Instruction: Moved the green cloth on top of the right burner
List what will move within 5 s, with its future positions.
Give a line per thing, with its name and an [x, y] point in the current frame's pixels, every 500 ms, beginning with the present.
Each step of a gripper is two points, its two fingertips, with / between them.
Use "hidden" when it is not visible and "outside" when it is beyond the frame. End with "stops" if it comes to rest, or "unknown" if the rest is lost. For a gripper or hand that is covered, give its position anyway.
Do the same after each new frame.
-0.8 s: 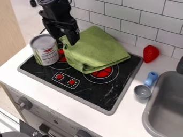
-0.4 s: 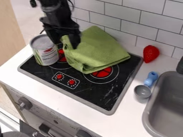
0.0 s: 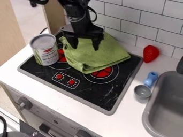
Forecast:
green cloth: [93, 51] [93, 51] [93, 51] [94, 52] [101, 65] [101, 71] [99, 76] [98, 80] [98, 79] [98, 77] [99, 76]
black robot gripper: [75, 48]/[96, 50] [79, 45]/[94, 44] [87, 49]/[94, 49] [92, 54]/[95, 54] [99, 67]/[103, 67] [96, 78]/[100, 78] [93, 86]/[98, 86] [95, 92]/[100, 92] [95, 82]/[100, 83] [93, 71]/[98, 71] [87, 63]/[94, 63]

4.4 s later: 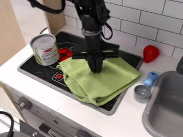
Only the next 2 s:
black robot gripper: [94, 72]/[99, 72] [88, 65]/[95, 65] [82, 57]/[90, 57] [75, 50]/[86, 50] [59, 39]/[77, 40]

